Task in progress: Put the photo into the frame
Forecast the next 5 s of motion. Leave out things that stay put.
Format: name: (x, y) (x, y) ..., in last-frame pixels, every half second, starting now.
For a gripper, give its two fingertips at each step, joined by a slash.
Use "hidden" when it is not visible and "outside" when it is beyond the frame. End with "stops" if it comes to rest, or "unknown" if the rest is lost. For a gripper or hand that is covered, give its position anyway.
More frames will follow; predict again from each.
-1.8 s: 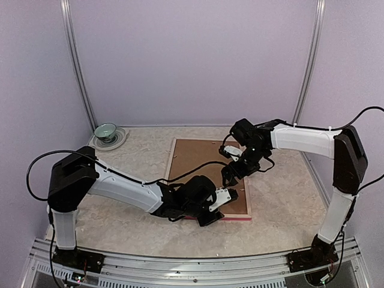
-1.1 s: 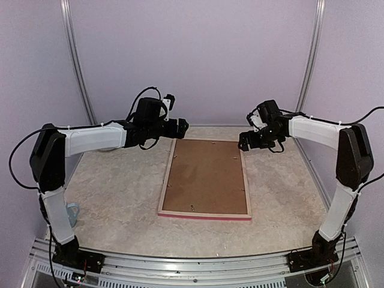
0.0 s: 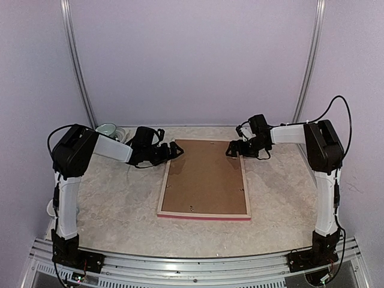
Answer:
wooden picture frame: (206, 178) (204, 186) (199, 192) stops
robot's left gripper: (168, 159)/(183, 152) (164, 171)/(180, 163) (159, 169)/(172, 164) (159, 169)/(166, 167) (160, 170)/(165, 169) (160, 171)/(166, 169) (160, 171)/(165, 169) (159, 172)/(166, 170) (160, 172)/(168, 170) (161, 173)/(167, 171) (161, 172)/(165, 171)
robot's right gripper: (226, 154)/(242, 155) (223, 163)/(239, 162) (224, 166)/(240, 165) stops

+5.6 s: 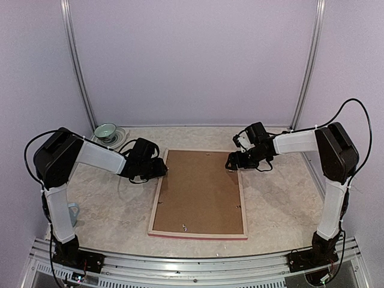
robot's left gripper: (158, 172)/(167, 169) (161, 170)/(169, 168) (161, 170)/(166, 169) (159, 171)/(167, 169) (158, 167)/(165, 165) (160, 170)/(166, 169) (161, 170)/(166, 168) (156, 172)/(169, 168) (149, 172)/(167, 166) stops

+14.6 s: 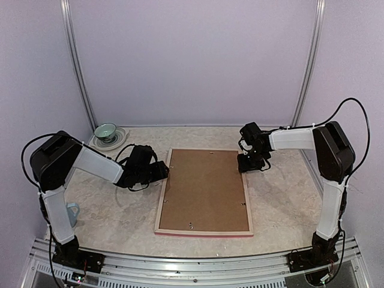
robot's left gripper: (156, 175)/(169, 171) (162, 174)/(169, 172) (166, 174)/(169, 173) (166, 174)/(169, 173) (166, 174)/(169, 173) (166, 174)/(169, 173) (166, 174)/(169, 173) (167, 174)/(171, 173) stops
robot's right gripper: (239, 170)/(248, 169) (240, 170)/(248, 169) (240, 168)/(248, 167) (237, 172)/(246, 170) (241, 171)/(246, 170) (241, 170)/(247, 169) (231, 150)/(244, 146) (222, 154)/(235, 148) (219, 155)/(232, 148) (217, 155)/(230, 147) (215, 154)/(229, 146)

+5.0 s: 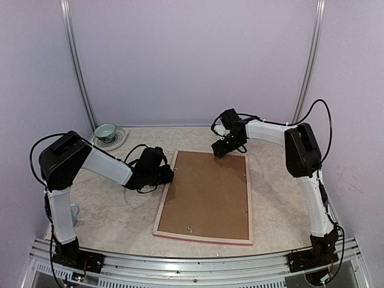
robot's right gripper: (216, 155)/(229, 147) (216, 156)/(229, 148) (218, 157)/(231, 150) (219, 157)/(231, 150) (223, 158)/(235, 151) (225, 157)/(236, 151) (228, 156)/(239, 151) (229, 155)/(241, 150) (226, 154)/(238, 148) (226, 157)/(237, 152) (226, 159)/(237, 153)

